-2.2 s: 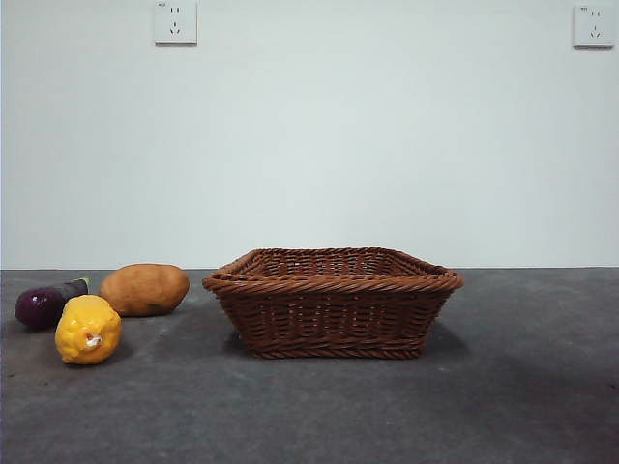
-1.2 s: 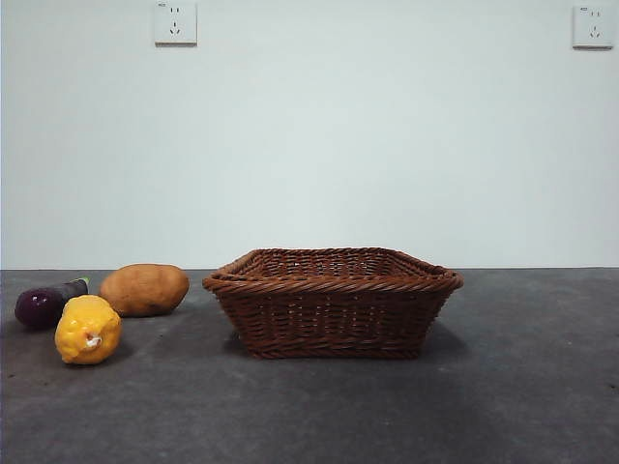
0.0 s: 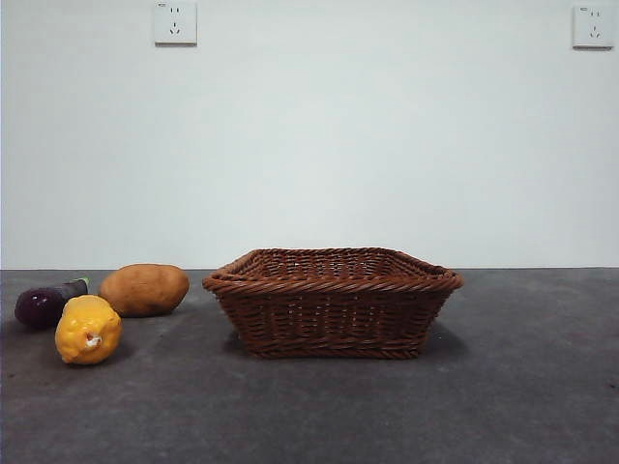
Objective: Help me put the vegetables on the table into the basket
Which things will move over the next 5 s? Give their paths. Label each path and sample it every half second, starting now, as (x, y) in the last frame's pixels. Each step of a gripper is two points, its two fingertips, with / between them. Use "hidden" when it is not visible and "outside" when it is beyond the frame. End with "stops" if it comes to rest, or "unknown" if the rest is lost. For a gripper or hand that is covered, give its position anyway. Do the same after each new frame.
brown wicker basket: (332, 302) (332, 302) (332, 302) (332, 302) (332, 302) (351, 299) (370, 154) (436, 22) (440, 16) (440, 20) (440, 27)
yellow corn cob: (88, 330) (88, 330) (88, 330) (88, 330) (88, 330) (88, 330) (88, 330) (88, 330) (88, 330) (86, 330) (92, 268)
left gripper: outside outside outside outside (0, 44)/(18, 6) (0, 60)/(24, 22) (0, 114)/(40, 75) (11, 247)/(114, 212) (35, 303)/(149, 279) (22, 346)/(129, 329) (59, 278)/(131, 275)
right gripper: outside outside (466, 44)/(542, 103) (392, 196)/(465, 227) (367, 274)/(432, 293) (389, 276)/(399, 276) (403, 131)/(413, 131) (459, 0)/(469, 0) stops

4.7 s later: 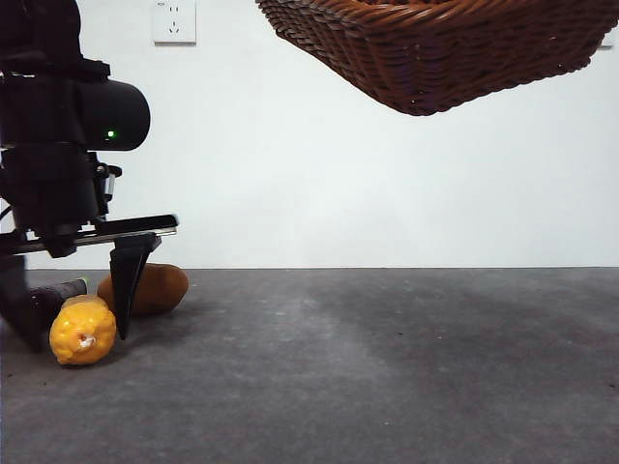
brown wicker basket: (440, 21) (440, 30) (436, 137) (370, 235) (320, 267) (331, 264) (395, 250) (419, 246) (433, 223) stops
yellow corn cob: (83, 331) (97, 228) (92, 70) (207, 89) (263, 220) (305, 256) (366, 247) (407, 239) (442, 220) stops
brown potato: (143, 290) (143, 290) (143, 290) (143, 290) hidden (143, 290) (143, 290) (143, 290) (143, 290) (143, 290) (148, 233)
left gripper: (39, 352)/(123, 339) (72, 231)/(136, 233) (75, 69)/(129, 72) (194, 91)/(254, 96) (253, 224)/(309, 251) (290, 207)/(374, 188) (163, 71)/(237, 45) (109, 150)/(174, 146) (128, 236)/(143, 240) (142, 282)/(158, 291) (150, 232)/(172, 241)
right gripper: (459, 0)/(469, 0) (456, 0)/(466, 0) (449, 99)/(458, 98) (386, 181)/(396, 180) (356, 191)/(366, 190) (357, 197)/(366, 196) (410, 200)/(419, 200) (428, 197)/(438, 196) (447, 177)/(457, 176) (442, 171)/(452, 170) (445, 172)/(455, 171)

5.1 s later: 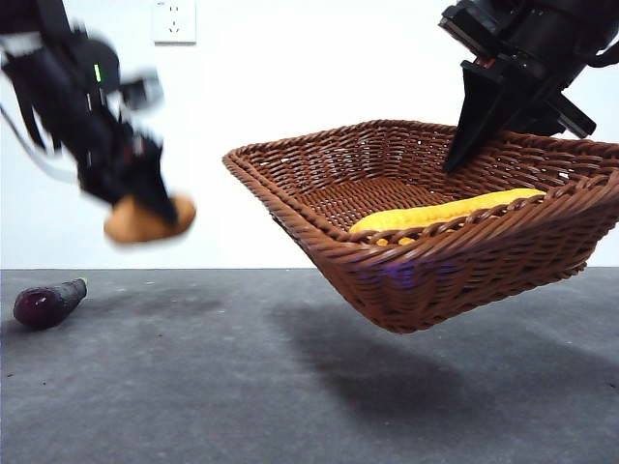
brown wicker basket: (433, 219) (425, 263) (344, 247) (343, 245) (345, 244) (369, 242) (364, 234) (362, 232) (368, 238) (364, 238) (350, 229)
yellow corn cob: (445, 221) (422, 262) (315, 245) (313, 242) (314, 241) (343, 243) (342, 243) (342, 242) (344, 245) (336, 246) (312, 232)
brown potato: (149, 218) hidden (253, 78) (295, 189) (280, 205) (308, 209) (306, 208) (304, 207) (309, 212) (305, 214) (292, 202)
purple eggplant: (50, 304) (50, 304) (50, 304) (50, 304) (50, 304) (50, 304) (50, 304) (51, 299) (86, 178) (199, 24) (310, 115)
left gripper: (152, 217)/(175, 225) outside (238, 63)/(280, 61) (282, 181)/(331, 187) (233, 74)/(271, 16) (35, 139)/(107, 134) (11, 284)/(83, 284) (32, 297)/(75, 300) (68, 180)/(107, 180) (179, 28)/(216, 19) (287, 133)/(321, 91)
right gripper: (446, 173)/(456, 172) (437, 215)/(447, 214) (368, 199)/(378, 198) (370, 196)/(380, 195) (369, 197)/(379, 196) (392, 200)/(402, 199) (389, 193)/(398, 192) (387, 192)/(397, 191) (391, 196)/(401, 195) (392, 197)/(401, 196) (384, 191)/(394, 190)

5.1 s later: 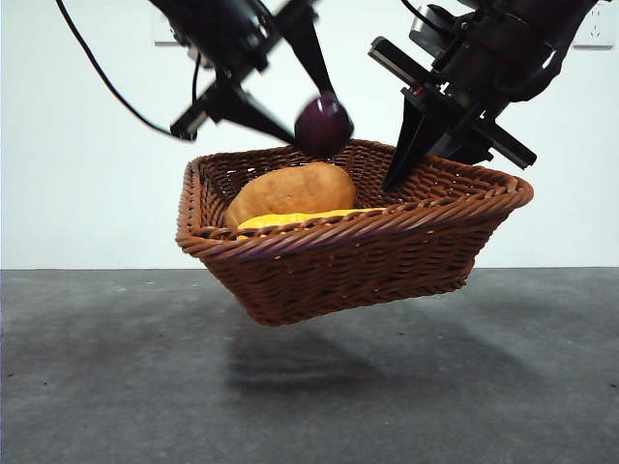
brown wicker basket: (348, 228) (365, 242) (375, 250) (387, 255) (459, 224) (523, 266) (522, 306) stops
yellow corn cob: (309, 230) (341, 247) (358, 254) (367, 252) (434, 222) (494, 263) (495, 300) hidden hidden hidden hidden
brown potato: (290, 200) (307, 223) (316, 230) (324, 230) (398, 194) (474, 244) (471, 281) stops
purple eggplant: (323, 126) (347, 155) (410, 214) (419, 216) hidden (549, 241) (541, 285) stops
left gripper: (301, 146)/(334, 100) (323, 181)/(362, 126) (303, 162)/(368, 107) outside outside outside outside outside outside outside outside
right gripper: (383, 190)/(393, 189) (390, 198)/(400, 197) (395, 201)/(405, 200) (405, 204)/(415, 203) (492, 189)/(501, 189) (554, 235)/(563, 235) (537, 276)/(568, 282) (530, 221)/(586, 239) (540, 163)/(594, 189) outside outside

